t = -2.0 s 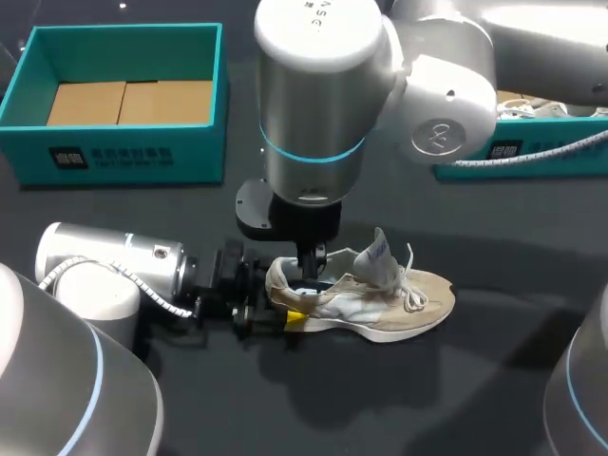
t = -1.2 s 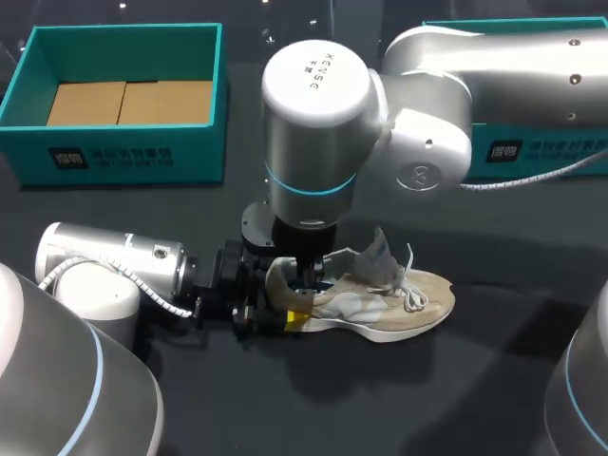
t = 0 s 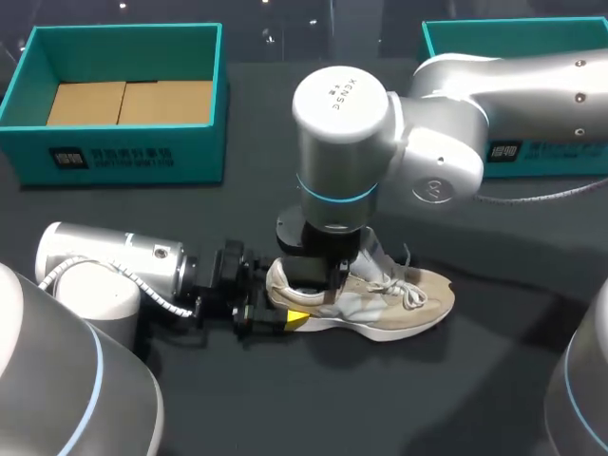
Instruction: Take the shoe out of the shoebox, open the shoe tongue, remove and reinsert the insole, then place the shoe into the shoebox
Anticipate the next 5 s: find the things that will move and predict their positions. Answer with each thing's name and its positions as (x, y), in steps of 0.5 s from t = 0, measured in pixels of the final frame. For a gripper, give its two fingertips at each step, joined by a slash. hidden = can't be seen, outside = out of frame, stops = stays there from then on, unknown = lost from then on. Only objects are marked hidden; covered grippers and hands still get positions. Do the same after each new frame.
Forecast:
black and blue insole: (362, 303) (362, 302) (362, 303) (362, 302) (363, 300) (364, 296) (367, 294) (362, 291) (347, 288) (338, 285) (337, 283)
robot's right gripper: (335, 281)/(335, 279) (345, 295)/(346, 279) (345, 310)/(346, 294) (348, 310)/(348, 307) (352, 302)/(352, 300) (357, 291)/(357, 290) (362, 287)/(361, 286) (356, 281)/(355, 280) (335, 281)/(335, 280) (325, 284)/(322, 271) (324, 278)/(324, 262)

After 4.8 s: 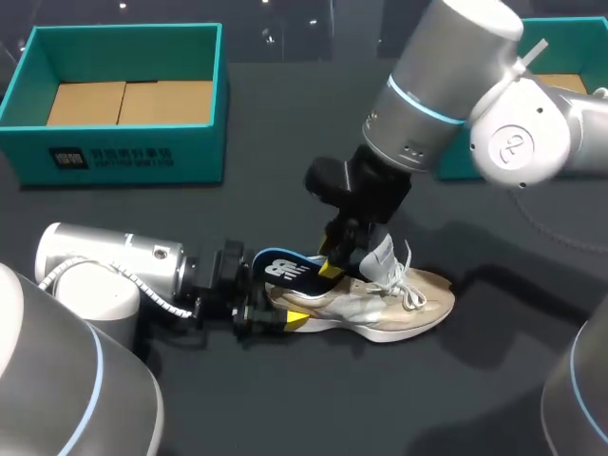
black and blue insole: (337, 283) (336, 282) (330, 279) (323, 274) (318, 265) (323, 236) (327, 206) (352, 197) (391, 201) (429, 205) (446, 215)
robot's right gripper: (324, 279)/(323, 261) (318, 282)/(318, 265) (311, 289)/(312, 274) (301, 286)/(301, 284) (288, 276)/(288, 274) (266, 241)/(266, 239) (300, 218)/(299, 216) (332, 164)/(332, 163) (368, 166)/(369, 165) (403, 182)/(402, 181) (423, 192)/(423, 191)

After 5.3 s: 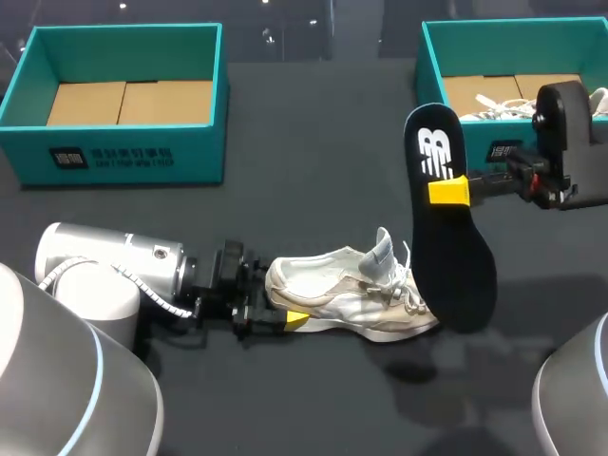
robot's left gripper: (308, 280)/(307, 318) (300, 279)/(299, 322) (286, 280)/(282, 324) (281, 274)/(279, 315) (281, 268)/(275, 306) (286, 263)/(283, 303) (290, 261)/(289, 304) (301, 251)/(301, 293) (321, 236)/(322, 277) (338, 261)/(341, 289) (339, 278)/(340, 279)

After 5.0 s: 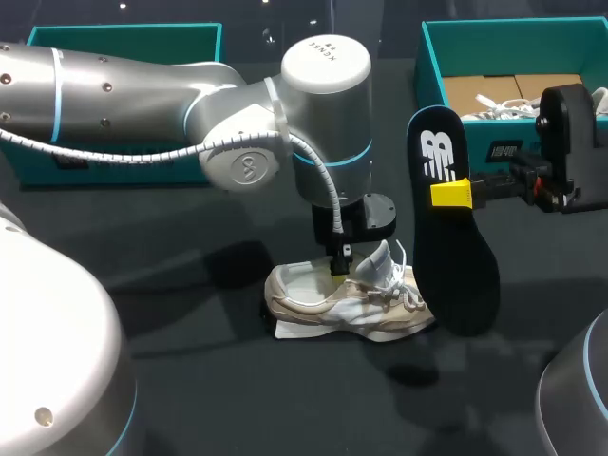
beige and white sneaker: (357, 297) (343, 292) (335, 290) (312, 278) (311, 278) (309, 282) (315, 287) (322, 291) stops
robot's left gripper: (339, 278)/(340, 279) (333, 274)/(332, 275) (327, 268)/(327, 269) (309, 253)/(308, 253) (318, 253)/(316, 253) (317, 258)/(316, 258) (328, 268)/(326, 268) (338, 276)/(337, 276) (372, 251)/(334, 252) (361, 235)/(308, 244) (376, 179)/(326, 203)

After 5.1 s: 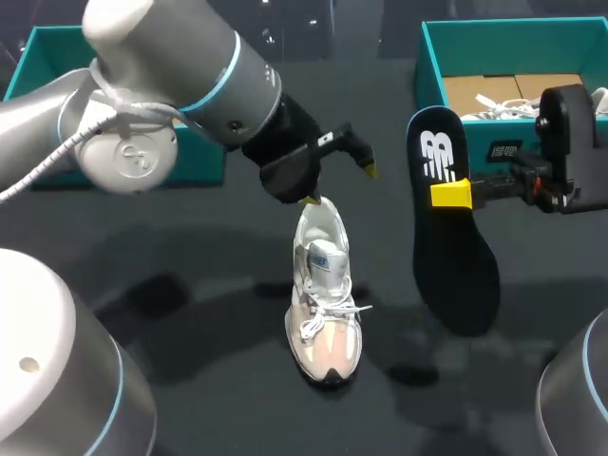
black and blue insole: (453, 224) (453, 224) (453, 224) (455, 217) (447, 199) (423, 173) (406, 158) (395, 153) (382, 155) (371, 161) (367, 164)
robot's left gripper: (371, 176)/(322, 201) (362, 163)/(324, 194) (351, 136)/(329, 173) (337, 119)/(325, 164) (323, 120)/(315, 168) (322, 120)/(314, 168) (322, 120)/(314, 168) (337, 116)/(328, 165) (349, 118)/(339, 167) (359, 131)/(352, 163) (363, 142)/(358, 160)
robot's right gripper: (429, 199)/(428, 198) (429, 199)/(428, 198) (429, 199)/(428, 198) (431, 196)/(430, 195) (425, 159)/(424, 159) (409, 128)/(409, 129) (385, 120)/(385, 122) (371, 119)/(371, 121) (360, 114)/(360, 117) (352, 122)/(352, 125) (351, 125)/(350, 128)

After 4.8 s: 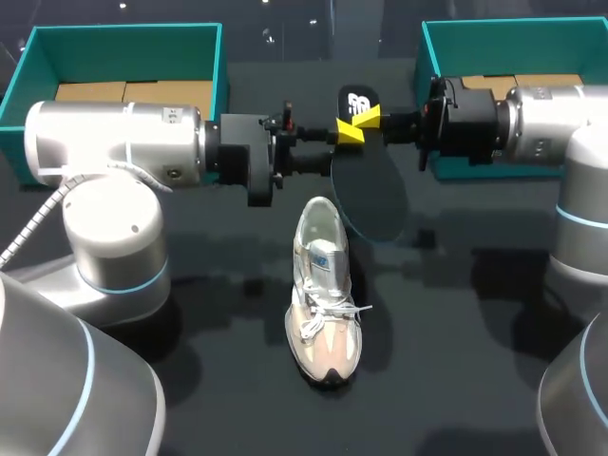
black and blue insole: (368, 164) (367, 164) (358, 160) (329, 148) (308, 129) (301, 109) (294, 89) (292, 88) (293, 104) (300, 132) (306, 145)
robot's left gripper: (361, 141)/(357, 160) (365, 149)/(361, 162) (361, 151)/(360, 154) (322, 144)/(322, 147) (301, 132)/(302, 136) (298, 117)/(299, 121) (292, 103)/(292, 105) (292, 95)/(292, 96) (292, 102)/(292, 101) (301, 129)/(302, 126) (310, 142)/(310, 140)
robot's right gripper: (351, 125)/(351, 127) (350, 125)/(349, 128) (350, 122)/(349, 133) (377, 114)/(369, 156) (381, 114)/(373, 158) (381, 114)/(373, 158) (381, 115)/(373, 159) (380, 114)/(373, 158) (380, 114)/(373, 158) (380, 114)/(373, 158) (382, 112)/(381, 152)

